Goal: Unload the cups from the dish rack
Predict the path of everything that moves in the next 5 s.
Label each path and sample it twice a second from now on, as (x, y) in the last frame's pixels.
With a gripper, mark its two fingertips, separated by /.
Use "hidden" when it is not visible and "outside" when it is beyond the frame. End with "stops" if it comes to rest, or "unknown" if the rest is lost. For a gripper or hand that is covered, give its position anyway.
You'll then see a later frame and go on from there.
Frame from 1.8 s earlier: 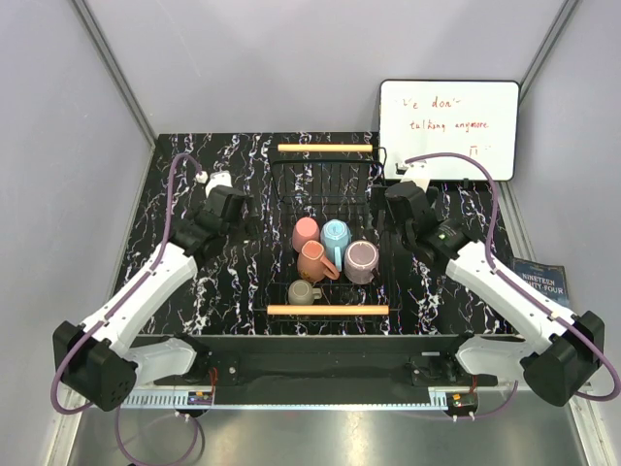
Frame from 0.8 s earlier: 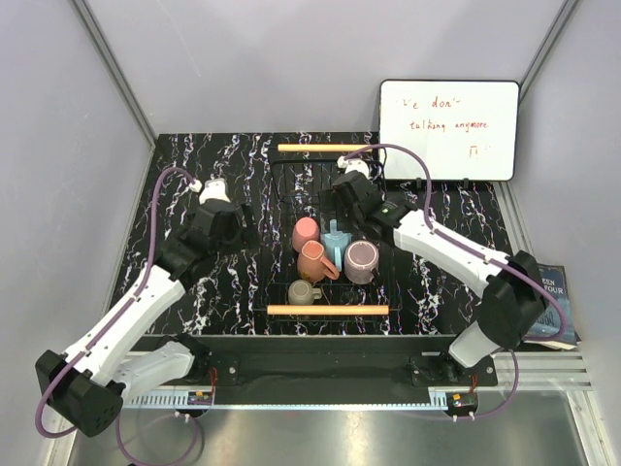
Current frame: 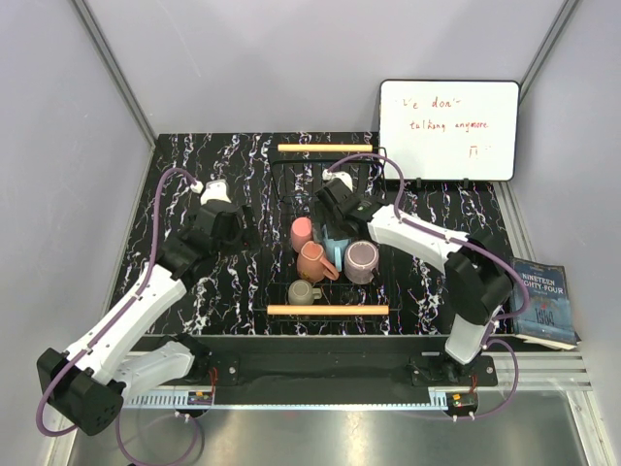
light blue mug: (336, 242) (339, 244) (341, 227) (336, 204) (337, 197) (337, 197) (330, 200) (323, 201) (322, 202) (305, 206) (250, 191)
robot's left gripper: (223, 240)/(257, 234) (223, 240)/(257, 234) (225, 237)/(259, 231) (243, 215)/(271, 208) (274, 204)/(288, 201) (292, 196)/(303, 194) (308, 189)/(318, 189) (319, 195)/(321, 195) (321, 197)/(322, 197) (312, 206)/(313, 207) (259, 186)/(261, 185)
robot's right gripper: (320, 236)/(351, 230) (323, 235)/(349, 230) (328, 215)/(356, 210) (331, 186)/(358, 187) (349, 183)/(358, 194) (344, 178)/(344, 187) (330, 186)/(330, 195) (328, 183)/(327, 191) (327, 184)/(326, 194) (323, 194)/(328, 203) (342, 178)/(359, 183)

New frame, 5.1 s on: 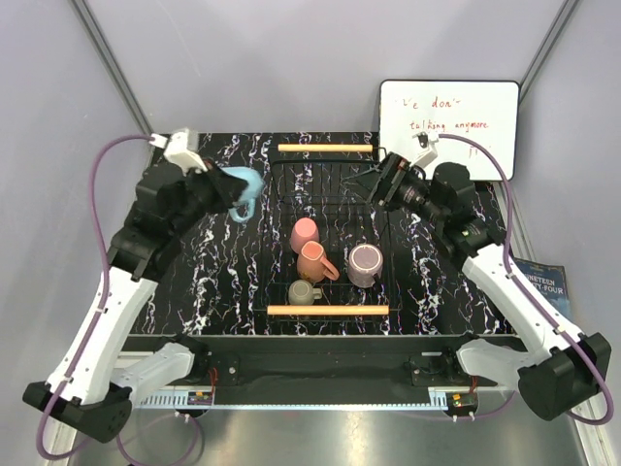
light blue mug: (240, 187) (212, 196) (192, 207) (179, 193) (185, 201) (186, 203) (186, 203) hidden (186, 203) stops
robot's left gripper: (244, 181)/(246, 181) (197, 196)/(199, 195) (199, 196)/(200, 194) (184, 180)/(186, 179) (192, 195)/(193, 194) (195, 196)/(198, 194) (184, 181)/(202, 169) (218, 188)/(242, 178) (224, 223)/(252, 216) (223, 237)/(251, 229) (223, 244)/(251, 236)
robot's right gripper: (343, 181)/(361, 186) (352, 196)/(375, 203) (356, 201)/(381, 209) (355, 204)/(380, 212) (352, 208)/(378, 216) (350, 210)/(376, 218) (350, 210)/(375, 218) (332, 202)/(361, 204) (305, 223)/(336, 218) (295, 229)/(325, 221) (297, 230)/(317, 224)

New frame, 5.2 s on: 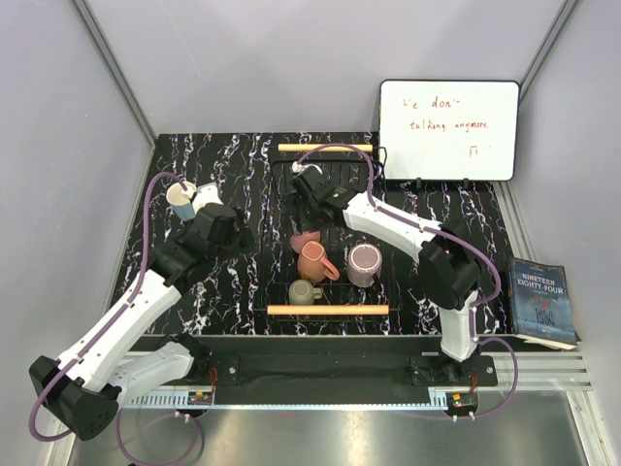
pink tumbler cup: (305, 235) (309, 215) (316, 206) (321, 207) (315, 207) (312, 209) (296, 201) (228, 164) (205, 196) (219, 197) (223, 200)
robot's left gripper: (223, 244)/(250, 236) (229, 235)/(256, 227) (257, 199)/(279, 194) (288, 194)/(303, 195) (303, 200)/(308, 202) (315, 207)/(315, 208) (307, 206)/(308, 206) (234, 152)/(235, 152) (212, 197)/(214, 196) (230, 186)/(232, 186) (238, 195)/(239, 194)
robot's right gripper: (297, 231)/(318, 225) (299, 198)/(322, 194) (329, 209)/(345, 208) (328, 200)/(333, 201) (324, 199)/(328, 200) (321, 201)/(324, 202) (327, 202)/(338, 202) (352, 196)/(374, 199) (350, 206)/(376, 211) stops

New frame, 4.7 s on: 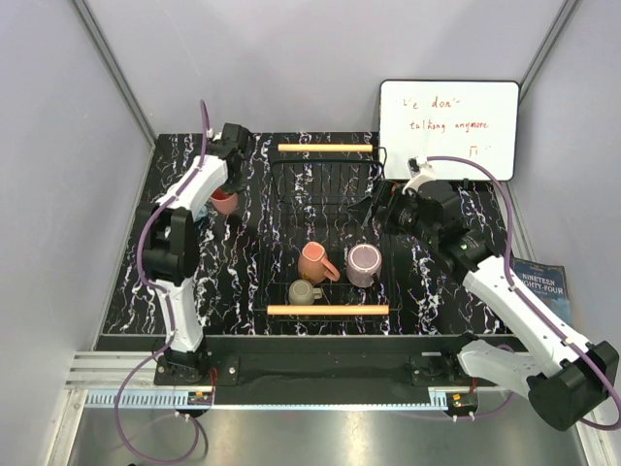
salmon mug with flower: (314, 262) (314, 262) (314, 262) (314, 262) (314, 262) (314, 262) (314, 263) (313, 264) (314, 262) (319, 248) (322, 222)
robot's left gripper: (234, 192)/(235, 192) (236, 197)/(237, 196) (228, 201)/(239, 197) (215, 180)/(240, 170) (243, 195)/(273, 187) (235, 214)/(267, 207) (233, 225)/(266, 219) (235, 230)/(267, 224) (235, 232)/(267, 227) (236, 232)/(268, 226) (250, 226)/(280, 221)
robot's right gripper: (349, 209)/(375, 214) (348, 211)/(374, 215) (347, 211)/(374, 216) (347, 212)/(373, 216) (340, 231)/(370, 233) (303, 241)/(334, 234) (302, 254)/(332, 247) (301, 265)/(324, 258) (302, 262)/(323, 256) (311, 244)/(334, 238) (333, 215)/(355, 218)

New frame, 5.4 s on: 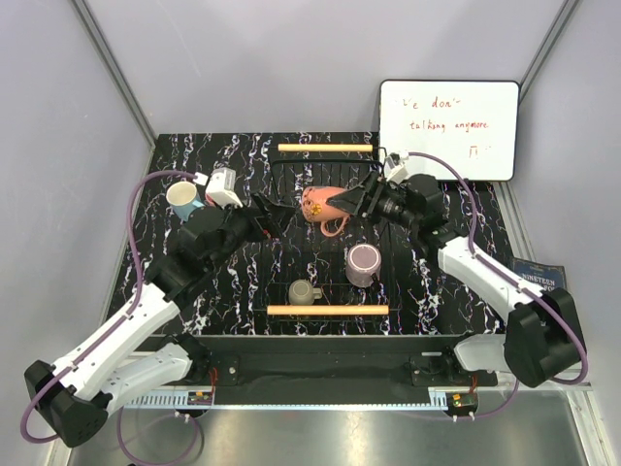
salmon mug with flower: (325, 207) (332, 195) (333, 201) (330, 206) (328, 208) (314, 208) (271, 199) (210, 188) (229, 192) (243, 193) (247, 199)
robot's left gripper: (268, 211)/(294, 208) (285, 200)/(306, 201) (301, 197)/(319, 199) (322, 198)/(332, 201) (333, 201)/(334, 202) (324, 201)/(327, 201) (288, 189)/(291, 189) (214, 171)/(218, 170) (239, 177)/(243, 177) (254, 186)/(257, 185) (257, 192)/(260, 191)
robot's right gripper: (330, 201)/(340, 207) (340, 190)/(337, 197) (342, 197)/(339, 202) (335, 204)/(332, 209) (335, 205)/(331, 209) (333, 212)/(334, 214) (336, 216)/(344, 217) (340, 218)/(354, 219) (342, 222)/(357, 223) stops

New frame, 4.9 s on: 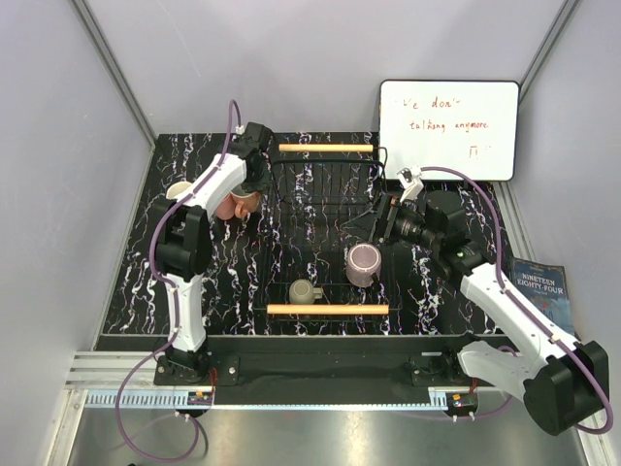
salmon mug with flower: (246, 200) (249, 198) (252, 196) (251, 197) (247, 203) (245, 213) (246, 216) (247, 216) (248, 214) stops
robot's left gripper: (257, 192)/(260, 191) (261, 191)/(264, 190) (264, 189)/(267, 188) (263, 188)/(266, 188) (259, 193)/(261, 193) (257, 214)/(260, 214) (257, 215)/(260, 214) (260, 211)/(263, 211) (261, 208)/(263, 208) (243, 202)/(267, 199) (239, 175)/(266, 171)

